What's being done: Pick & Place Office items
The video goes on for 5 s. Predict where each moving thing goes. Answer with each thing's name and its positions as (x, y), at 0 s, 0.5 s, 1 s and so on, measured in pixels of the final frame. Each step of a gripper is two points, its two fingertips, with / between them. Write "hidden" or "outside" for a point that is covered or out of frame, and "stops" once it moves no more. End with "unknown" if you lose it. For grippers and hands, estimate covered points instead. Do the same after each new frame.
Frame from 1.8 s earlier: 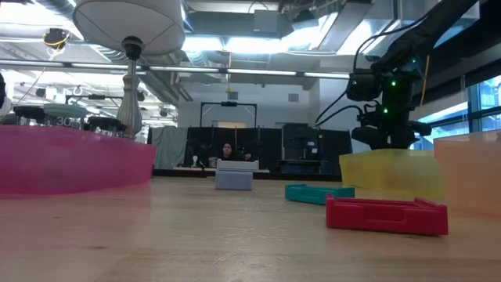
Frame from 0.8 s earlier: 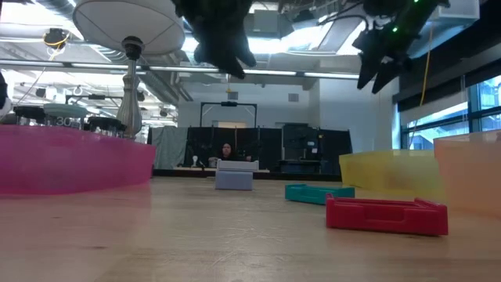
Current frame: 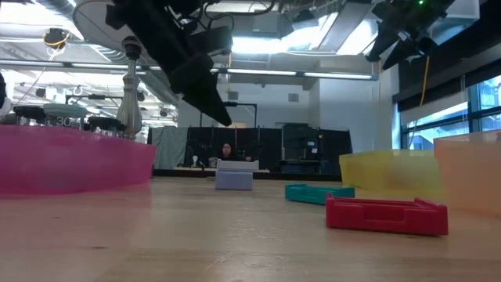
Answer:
robot's left gripper: (227, 122)/(230, 125) (226, 124)/(229, 127) (250, 139)/(252, 139) (254, 145)/(254, 145) (248, 155)/(249, 154) (248, 154)/(248, 155) (241, 161)/(243, 161) (239, 163)/(241, 163) (237, 166)/(239, 165) stops

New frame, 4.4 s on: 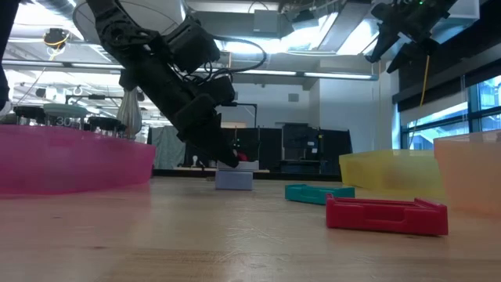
white plastic case: (237, 165) (243, 161) (252, 145) (272, 88) (293, 30) (300, 19) (301, 21) (301, 23) (303, 22) (351, 24) (462, 28)
robot's left gripper: (234, 168)/(237, 167) (234, 168)/(236, 167) (248, 151)/(253, 150) (284, 77)/(291, 78) (287, 40)/(297, 40) (289, 33)/(298, 34) (288, 33)/(297, 35) (288, 33)/(297, 35) (289, 28)/(301, 29) (275, 47)/(292, 44) (262, 83)/(279, 77)
robot's right gripper: (370, 63)/(387, 73) (370, 63)/(387, 73) (366, 59)/(383, 71) (350, 43)/(365, 64) (314, 15)/(322, 42) (296, 11)/(302, 39) (289, 24)/(295, 45) (291, 29)/(294, 39) (292, 30)/(293, 37) (329, 44)/(331, 50) (469, 34)/(473, 42)

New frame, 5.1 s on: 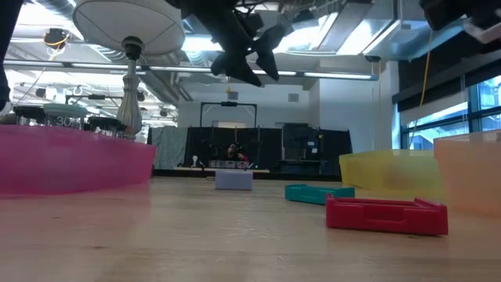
lavender box: (234, 180) (234, 180) (234, 180) (234, 180) (234, 180) (234, 180) (234, 180) (234, 180) (236, 180) (253, 136) (270, 91)
robot's left gripper: (261, 85)/(278, 79) (252, 96)/(268, 92) (248, 101)/(263, 98) (248, 101)/(263, 98) (254, 107)/(262, 101) (233, 122)/(226, 117) (244, 145)/(241, 145) (230, 170)/(231, 172) (235, 186)/(236, 189) (266, 117)/(273, 117) (274, 77)/(284, 80)
robot's right gripper: (483, 27)/(487, 35) outside outside outside outside outside outside outside outside outside (409, 80)/(412, 101)

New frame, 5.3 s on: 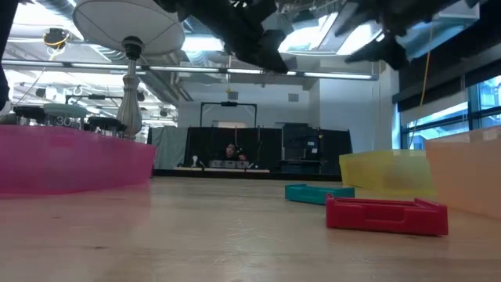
lavender box: (279, 64) (285, 57) (285, 56) (290, 61) (315, 84) (340, 107) hidden hidden hidden hidden hidden
robot's left gripper: (275, 69)/(285, 72) (282, 60)/(293, 61) (281, 60)/(293, 61) (282, 62)/(293, 63) (282, 64)/(294, 65) (281, 64)/(298, 60) (279, 66)/(296, 60) (279, 66)/(296, 60) (279, 67)/(296, 60) (279, 67)/(296, 60) (286, 88)/(295, 76)
robot's right gripper: (336, 39)/(346, 64) (303, 25)/(312, 65) (284, 43)/(294, 77) (283, 54)/(289, 76) (284, 58)/(287, 69) (308, 81)/(312, 91) (408, 128)/(413, 134) (417, 150)/(421, 152) (403, 162)/(407, 162) (394, 161)/(400, 163) (384, 124)/(389, 120)

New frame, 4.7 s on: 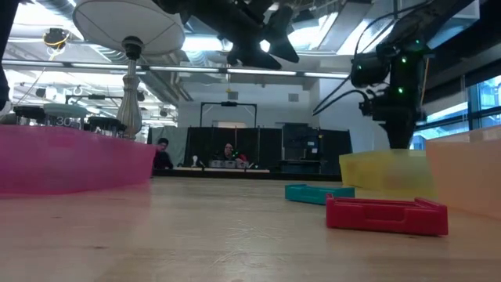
teal plastic case: (319, 194) (319, 194) (319, 194) (319, 194) (318, 191) (307, 155) (294, 58) (296, 34) (299, 10) stops
robot's left gripper: (281, 67)/(298, 60) (292, 94)/(289, 78) (303, 147)/(283, 148) (323, 184)/(301, 194) (318, 199)/(304, 206) (311, 157)/(307, 161) (283, 49)/(291, 50) (282, 15)/(292, 14) stops
robot's right gripper: (394, 158)/(401, 156) (375, 101)/(381, 100) (382, 70)/(388, 74) (394, 66)/(400, 71) (394, 66)/(400, 71) (390, 61)/(396, 70) (348, 10)/(349, 33) outside/(319, 14) outside/(293, 23) outside/(288, 20) (286, 7)/(287, 13)

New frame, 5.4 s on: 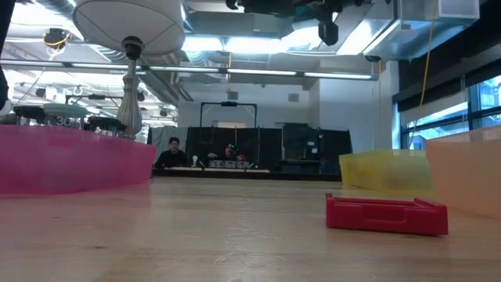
teal plastic case: (300, 10) (316, 27) (382, 23) (449, 18) hidden hidden hidden hidden hidden hidden hidden
robot's left gripper: (281, 13)/(294, 13) (282, 42)/(298, 37) (268, 70)/(283, 67) (256, 82)/(269, 82) (244, 93)/(255, 95) (244, 94)/(256, 96) (245, 95)/(257, 95) (250, 92)/(262, 92) (276, 82)/(283, 69) (309, 86)/(308, 73) (293, 71)/(301, 39)
robot's right gripper: (288, 9)/(289, 15) (312, 28)/(313, 34) (395, 51)/(398, 56) (496, 17)/(498, 25) outside outside outside outside outside outside (401, 14)/(380, 52)

